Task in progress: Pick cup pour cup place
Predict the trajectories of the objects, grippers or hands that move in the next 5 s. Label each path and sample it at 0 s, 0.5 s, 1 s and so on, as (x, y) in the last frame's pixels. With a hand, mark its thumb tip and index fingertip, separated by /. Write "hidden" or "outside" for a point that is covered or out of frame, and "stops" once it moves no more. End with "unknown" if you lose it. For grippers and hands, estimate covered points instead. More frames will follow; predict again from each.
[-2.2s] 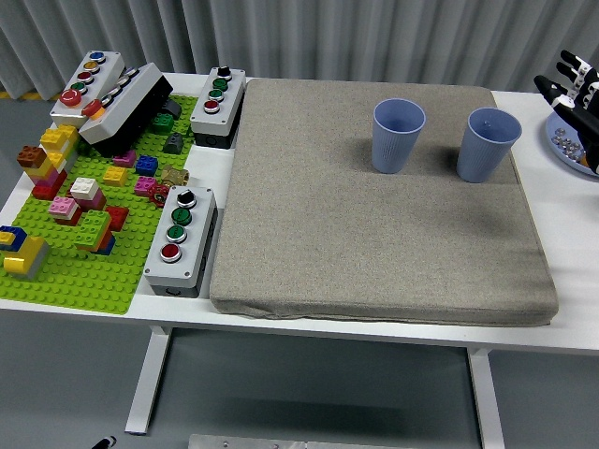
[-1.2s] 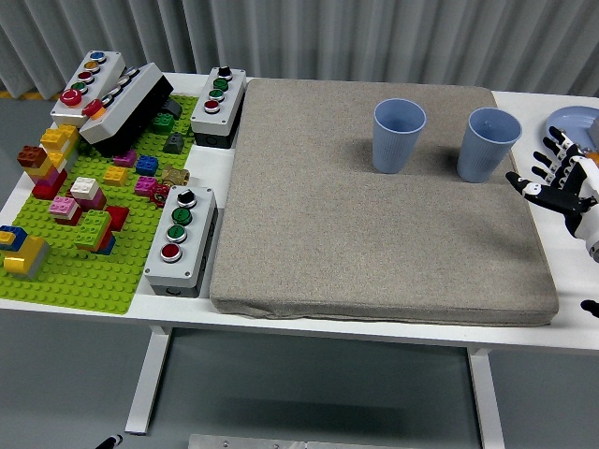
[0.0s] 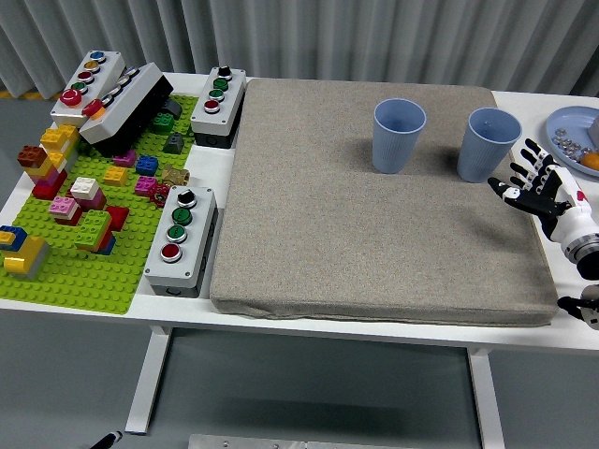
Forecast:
right robot hand: (490, 181)/(528, 141) (491, 172)/(525, 135) (488, 170)/(520, 135) (487, 169)/(518, 136) (489, 162)/(520, 130) (489, 158)/(519, 126) (487, 152)/(519, 121) (491, 148)/(522, 117) (489, 151)/(520, 120) (483, 155)/(514, 125) (480, 154)/(512, 125)
left robot hand: (119, 434)/(118, 447) (119, 431)/(119, 447) (121, 429)/(121, 447) (122, 429)/(123, 447) (122, 427)/(123, 447) (123, 425)/(124, 444) (125, 419)/(127, 439) (128, 415)/(129, 434) (129, 415)/(130, 433) stops

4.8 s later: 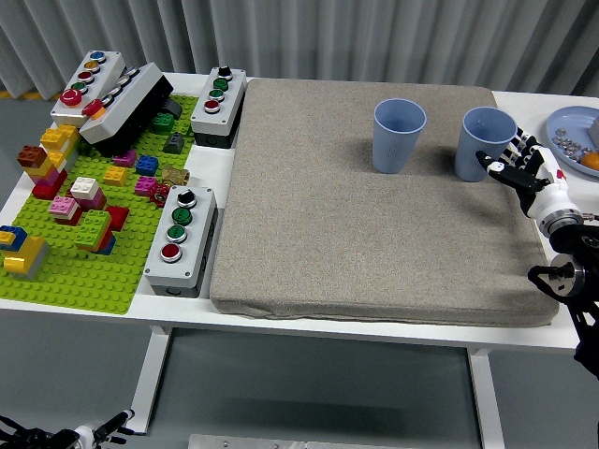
right robot hand: (478, 154)/(511, 125) (482, 153)/(514, 124) (481, 152)/(512, 124) (474, 156)/(505, 128) (475, 151)/(506, 123) (470, 155)/(501, 126) (472, 156)/(503, 127) (468, 156)/(498, 128) (466, 155)/(496, 128) (464, 154)/(494, 126) (465, 150)/(492, 123)

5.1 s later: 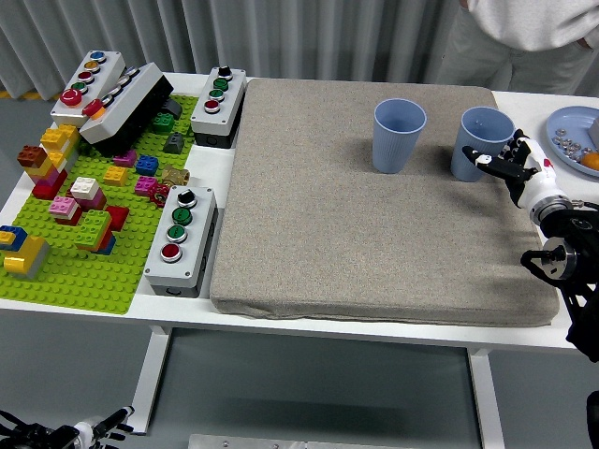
blue plastic cup: (481, 143) (481, 143) (478, 143) (475, 135) (473, 114) (467, 103) (459, 97) (455, 96) (451, 97) (451, 96) (453, 92)
right robot hand: (465, 150)/(492, 123) (463, 149)/(490, 122) (463, 147)/(489, 121) (458, 141)/(485, 112) (455, 125)/(482, 90) (450, 121)/(474, 78) (442, 121)/(461, 71) (439, 122)/(452, 67) (435, 124)/(446, 67) (437, 123)/(445, 65) (439, 120)/(444, 62)

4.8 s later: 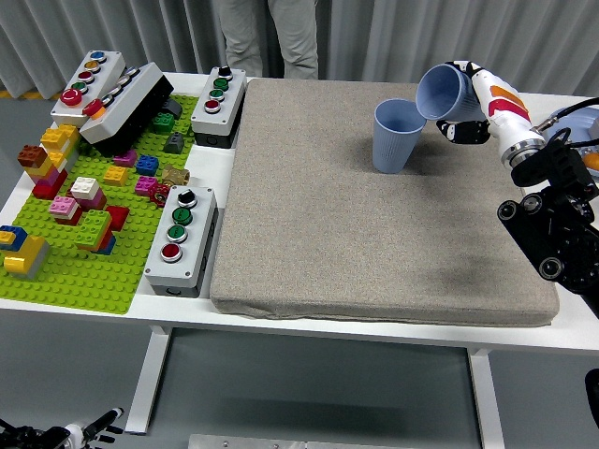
blue plastic cup: (453, 95) (453, 88) (450, 87) (446, 88) (445, 87) (446, 85) (445, 88) (443, 91) (443, 89) (445, 85) (445, 82)
right robot hand: (439, 123)/(445, 65) (440, 116)/(444, 57) (437, 116)/(441, 56) (434, 117)/(435, 58) (434, 116)/(431, 58) (435, 114)/(431, 55) (435, 117)/(429, 58) (435, 120)/(426, 62) (435, 118)/(427, 60) (436, 114)/(428, 56) (436, 111)/(427, 52)

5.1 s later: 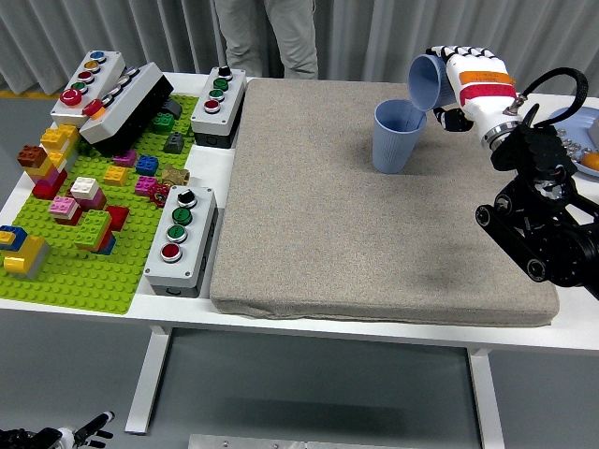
blue plastic cup: (445, 81) (442, 88) (464, 58) (497, 77) (490, 118) (482, 154) (480, 155) (478, 155) (479, 156) (479, 159) (475, 162)
right robot hand: (436, 110)/(427, 51) (432, 117)/(427, 58) (446, 86)/(465, 29) (477, 83)/(510, 55) (471, 124)/(503, 98) (463, 161)/(491, 133) (462, 162)/(490, 134) (461, 161)/(488, 134) (461, 162)/(488, 134) (461, 166)/(489, 138) (458, 170)/(486, 141)
left robot hand: (111, 415)/(112, 436) (111, 417)/(112, 439) (110, 422)/(111, 442) (115, 422)/(116, 442) (119, 421)/(120, 442) (121, 422)/(122, 442) stops

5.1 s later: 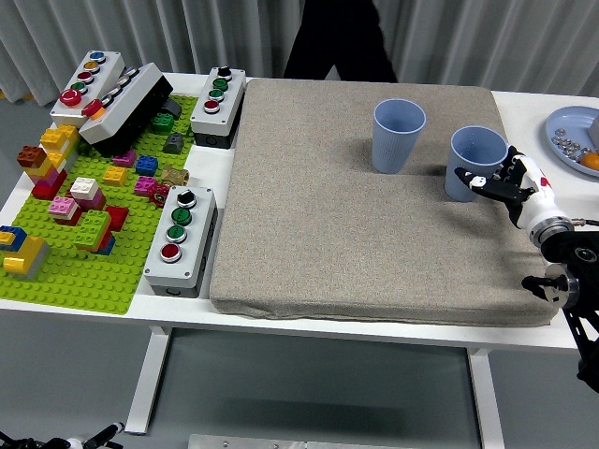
right robot hand: (458, 171)/(486, 141) (457, 173)/(487, 141) (459, 167)/(490, 138) (460, 172)/(494, 141) (466, 183)/(501, 145) (476, 195)/(508, 151) (503, 198)/(539, 152) (556, 68)/(593, 37) outside outside outside

